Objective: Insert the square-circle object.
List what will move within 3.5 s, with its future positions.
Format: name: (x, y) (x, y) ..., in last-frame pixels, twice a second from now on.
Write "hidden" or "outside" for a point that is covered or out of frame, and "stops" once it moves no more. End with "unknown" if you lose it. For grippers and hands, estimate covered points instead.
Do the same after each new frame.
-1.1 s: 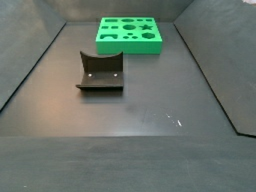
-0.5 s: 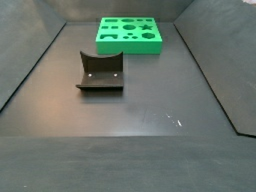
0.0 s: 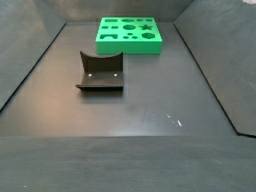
red square-circle peg: hidden hidden (144, 1) (145, 2) (146, 4) (146, 8) (147, 11) (147, 14)

